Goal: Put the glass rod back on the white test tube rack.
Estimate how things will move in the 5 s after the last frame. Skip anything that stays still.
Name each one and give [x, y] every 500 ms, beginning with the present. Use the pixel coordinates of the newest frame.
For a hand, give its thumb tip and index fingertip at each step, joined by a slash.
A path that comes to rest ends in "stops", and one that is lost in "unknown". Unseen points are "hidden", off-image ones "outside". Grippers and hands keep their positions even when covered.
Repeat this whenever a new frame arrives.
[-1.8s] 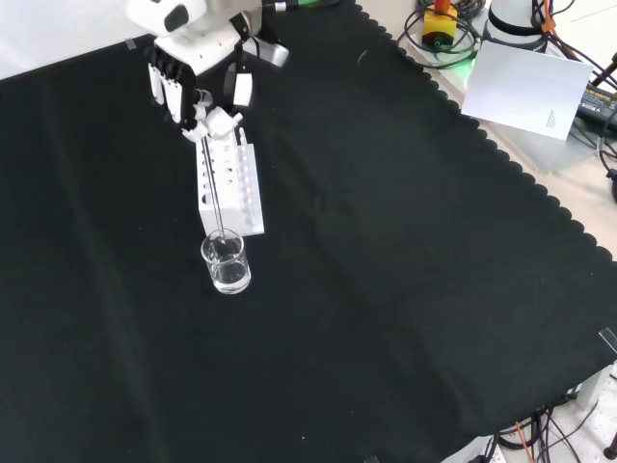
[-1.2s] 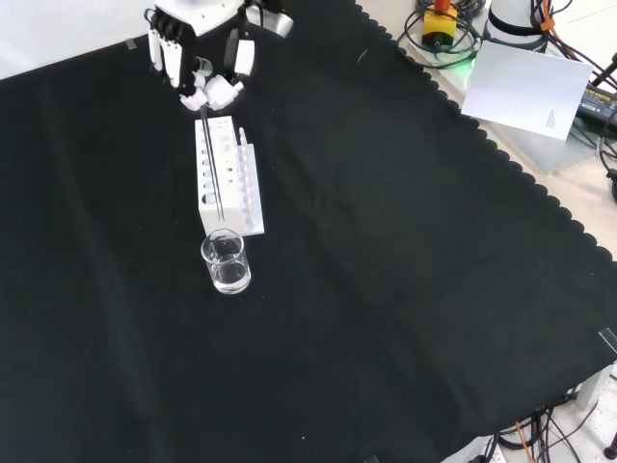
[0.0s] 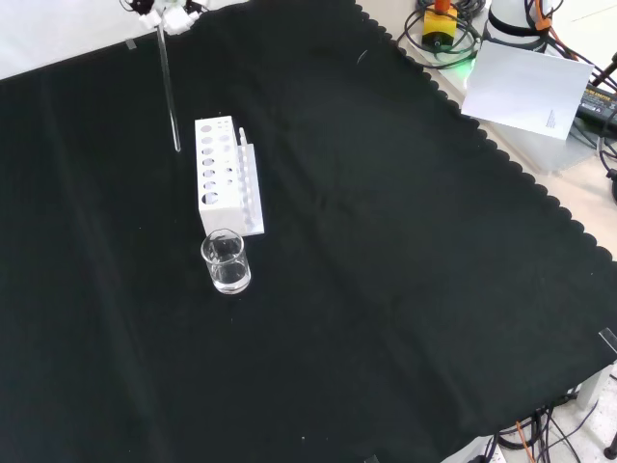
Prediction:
glass rod: [168, 86] [170, 77] [177, 69] [182, 63] [186, 57] [188, 56] [190, 60] [191, 66] [190, 80] [186, 88] [188, 89]
five-fingered robot hand: [169, 26]/[154, 22] [171, 21]/[157, 17] [178, 12]/[164, 9] [185, 5]/[170, 3] [188, 2]/[174, 1] [191, 0]/[176, 0] [193, 3]/[178, 1] [193, 10]/[178, 5] [191, 26]/[176, 22] [192, 36]/[178, 32] [193, 36]/[180, 31]

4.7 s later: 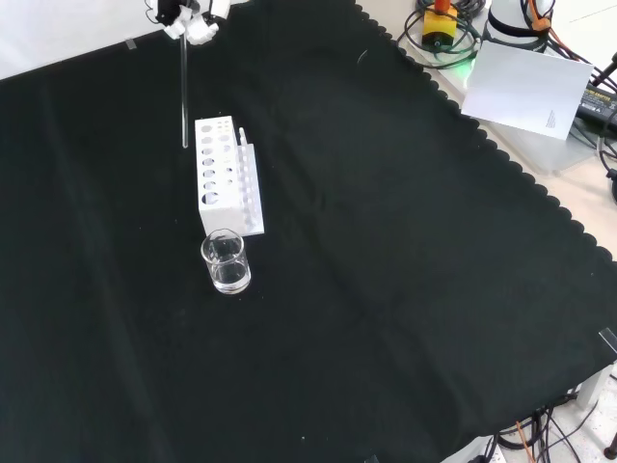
glass rod: [184, 88] [189, 87] [195, 81] [204, 81] [204, 88] [204, 97] [203, 109] [206, 120] [207, 128] [207, 132] [200, 132]
five-fingered robot hand: [193, 37]/[179, 33] [195, 33]/[182, 29] [200, 28]/[187, 23] [208, 30]/[196, 25] [207, 38]/[195, 32] [206, 48]/[194, 43] [206, 61]/[193, 57] [207, 72]/[194, 68] [208, 80]/[197, 77] [209, 84]/[194, 82] [210, 79]/[179, 80]

